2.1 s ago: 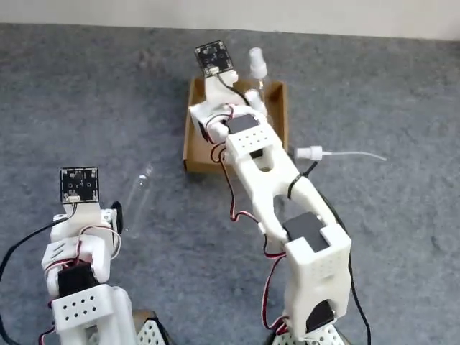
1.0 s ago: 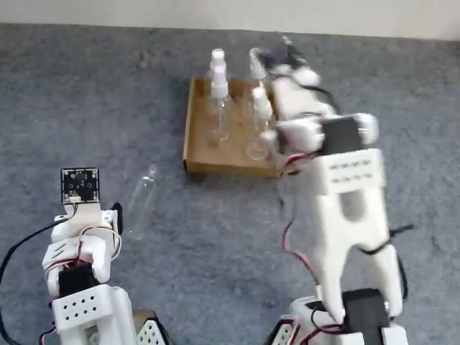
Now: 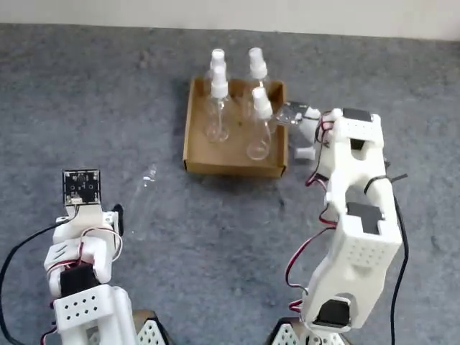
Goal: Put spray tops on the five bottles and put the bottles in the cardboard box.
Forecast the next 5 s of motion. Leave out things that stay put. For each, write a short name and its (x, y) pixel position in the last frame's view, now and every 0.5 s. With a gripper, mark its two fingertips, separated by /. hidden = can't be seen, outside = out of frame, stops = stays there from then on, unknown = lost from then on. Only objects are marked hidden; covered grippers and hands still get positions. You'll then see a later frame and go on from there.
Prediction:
white spray top with tube: (333, 153) (333, 153) (342, 166) (324, 187) (231, 216) (202, 226) (194, 232) stops
clear plastic bottle: (142, 202) (142, 202) (142, 202) (142, 202) (142, 202) (142, 202) (142, 202) (143, 202) (154, 204) (182, 218) (237, 219)
left gripper: (83, 210)/(119, 206) (83, 210)/(119, 206) (83, 210)/(119, 206) (80, 207)/(116, 203) (56, 191)/(94, 189) (14, 169)/(49, 169) (0, 170)/(26, 168) outside outside (8, 179)/(32, 180) (64, 188)/(90, 189)
right gripper: (320, 177)/(331, 148) (319, 172)/(328, 148) (327, 165)/(333, 155) (307, 177)/(316, 168) (216, 200)/(228, 194) (189, 203)/(202, 199) (167, 207)/(187, 203) (135, 202)/(162, 199) (142, 203)/(163, 199) (163, 216)/(182, 202) (220, 216)/(240, 205)

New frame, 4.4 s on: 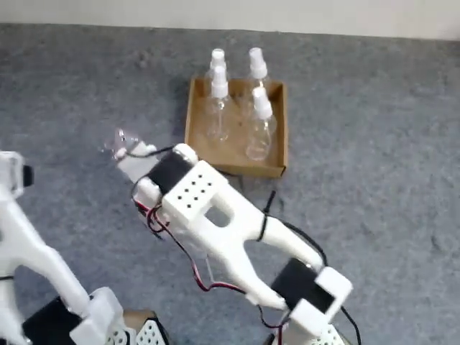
white spray top with tube: (195, 232) (195, 232) (195, 232) (195, 232) (182, 234) (159, 237) (155, 238) (152, 236) (148, 234) (145, 232) (146, 230)
clear plastic bottle: (175, 218) (230, 218) (284, 219) (339, 220) (349, 222) (354, 228) stops
left gripper: (0, 178)/(24, 178) (56, 187)/(82, 188) (112, 196)/(141, 197) (168, 204)/(199, 206) (173, 206)/(189, 208) (164, 210)/(177, 215) (162, 211)/(175, 216) (160, 208)/(173, 213) (156, 206)/(169, 211) (153, 205)/(166, 211) (154, 203)/(166, 209)
right gripper: (155, 216)/(175, 201) (212, 216)/(232, 205) (269, 217)/(290, 208) (326, 218)/(348, 212) (337, 217)/(360, 215) (342, 222)/(365, 222) (343, 223)/(366, 224) (342, 225)/(367, 226) (344, 219)/(370, 221) (346, 213)/(372, 216) (344, 212)/(367, 216)

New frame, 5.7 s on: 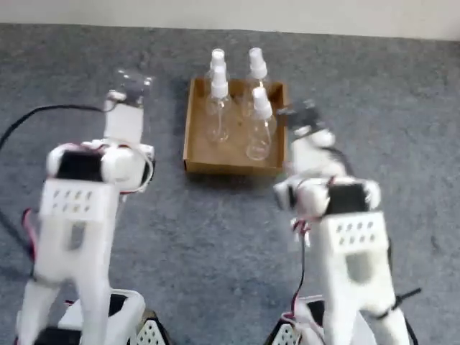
white spray top with tube: (124, 183) (103, 177) (114, 162) (111, 161) (118, 168) (120, 159) (149, 166) (173, 171) (173, 169) (172, 155) (181, 130)
clear plastic bottle: (303, 216) (219, 253) (185, 253) (185, 253) (185, 253) (187, 248) (196, 222) (203, 202) (198, 200) (195, 188) (199, 158)
left gripper: (122, 159)/(137, 161) (80, 132)/(109, 128) (86, 121)/(111, 114) (80, 120)/(105, 111) (90, 128)/(115, 119) (89, 121)/(116, 112) (119, 137)/(145, 132) (143, 151)/(169, 148) (145, 152)/(171, 150) (138, 155)/(176, 155) (129, 172)/(175, 178)
right gripper: (283, 196)/(308, 189) (188, 239)/(208, 217) (160, 259)/(178, 233) (160, 259)/(178, 233) (160, 259)/(178, 233) (161, 253)/(179, 228) (166, 224)/(189, 201) (169, 202)/(196, 180) (166, 203)/(191, 180) (166, 192)/(193, 168) (170, 161)/(200, 138)

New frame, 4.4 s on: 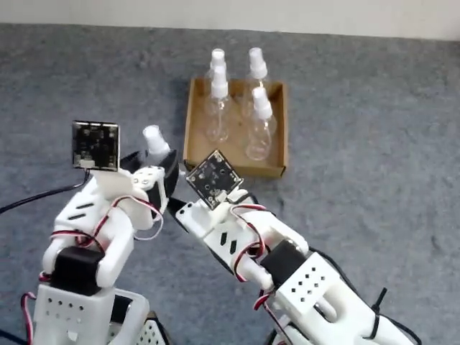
white spray top with tube: (170, 160) (179, 135) (188, 113) (195, 107) (202, 100) (203, 93) (202, 98) (206, 109) (207, 113) stops
clear plastic bottle: (195, 194) (198, 164) (200, 139) (199, 135) (198, 130) (199, 123) (200, 126) (206, 134) (208, 136) stops
left gripper: (139, 151)/(176, 150) (131, 169)/(175, 173) (124, 183)/(175, 190) (127, 180)/(178, 186) (130, 177)/(180, 182) (93, 194)/(138, 194) (90, 209)/(129, 208) stops
right gripper: (165, 198)/(191, 175) (169, 167)/(199, 144) (174, 142)/(206, 119) (180, 134)/(213, 115) (186, 127)/(220, 111) (186, 115)/(219, 100) (187, 119)/(218, 106) (193, 127)/(221, 115) (194, 130)/(222, 118) stops

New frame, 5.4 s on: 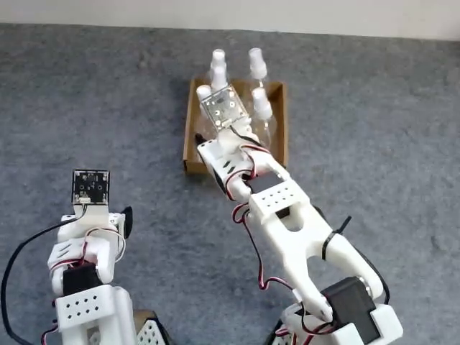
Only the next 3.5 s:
left gripper: (90, 208)/(129, 206) (90, 208)/(129, 206) (90, 208)/(129, 206) (90, 208)/(129, 206) (89, 206)/(128, 204) (112, 198)/(152, 202) (121, 200)/(165, 205) (126, 221)/(167, 226)
right gripper: (195, 134)/(222, 121) (191, 136)/(226, 121) (193, 143)/(240, 124) (203, 156)/(248, 137) (231, 175)/(272, 157) (275, 209)/(311, 197) (290, 221)/(320, 211) (289, 239)/(317, 229)

